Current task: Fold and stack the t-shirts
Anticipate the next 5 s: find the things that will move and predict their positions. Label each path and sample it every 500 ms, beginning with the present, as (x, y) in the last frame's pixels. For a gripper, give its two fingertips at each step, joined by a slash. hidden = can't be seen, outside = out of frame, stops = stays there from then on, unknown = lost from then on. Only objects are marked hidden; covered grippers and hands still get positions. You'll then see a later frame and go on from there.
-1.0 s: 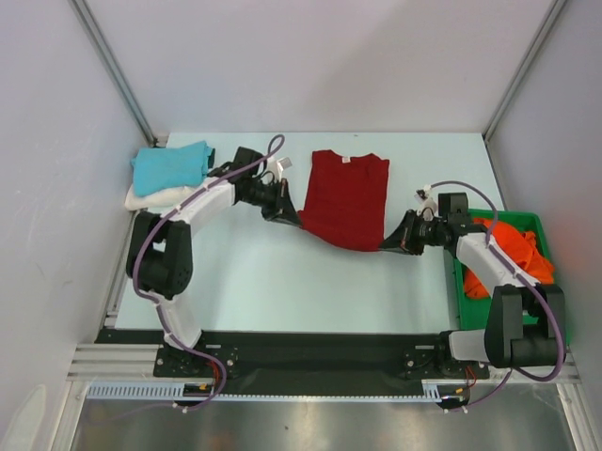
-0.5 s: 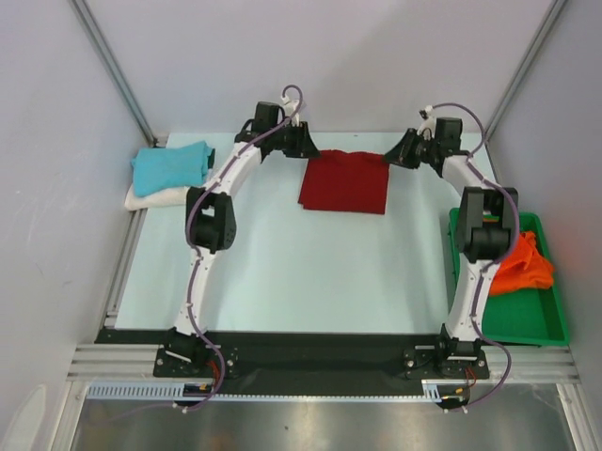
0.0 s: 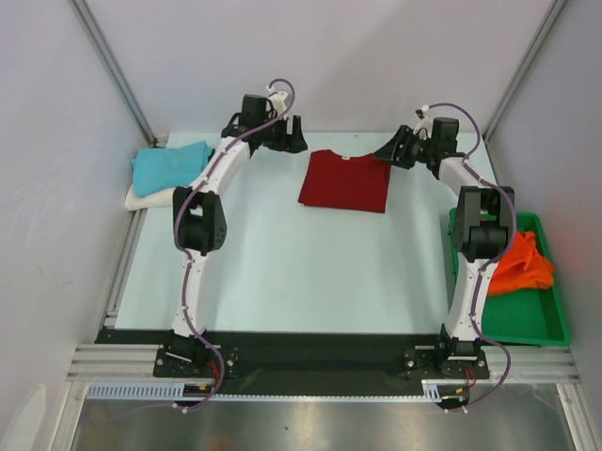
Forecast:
red t-shirt: (345, 181) (345, 181) (345, 181) (345, 182) (340, 184) (310, 189) (279, 193) (252, 191) (238, 185) (219, 172) (205, 165)
robot's left gripper: (287, 144)/(306, 148) (293, 179)/(309, 176) (305, 180)/(314, 175) (321, 184)/(326, 181) (317, 187)/(317, 187) (277, 193)/(277, 193) (251, 194)/(251, 194) (223, 180)/(223, 180) (208, 167)/(208, 167) (190, 150)/(190, 150) (180, 148)/(180, 148)
robot's right gripper: (374, 156)/(382, 160) (374, 184)/(382, 188) (375, 187)/(385, 191) (374, 188)/(384, 191) (375, 186)/(387, 188) (384, 176)/(397, 176) (388, 182)/(402, 181) (391, 175)/(404, 177) stops

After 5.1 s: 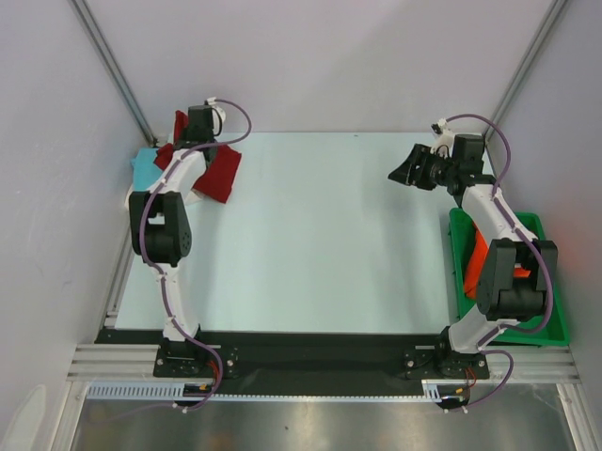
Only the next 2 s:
red t-shirt: (202, 164) (176, 155) (167, 155) (171, 161) (170, 164)
robot's left gripper: (178, 145)/(178, 145) (148, 142)/(148, 142) (140, 148)/(140, 148) (131, 141)/(146, 149) (183, 132)/(209, 145)
robot's right gripper: (390, 176)/(402, 178) (390, 177)/(402, 180) (387, 178)/(399, 181) (386, 181)/(399, 184) (374, 185)/(397, 184)

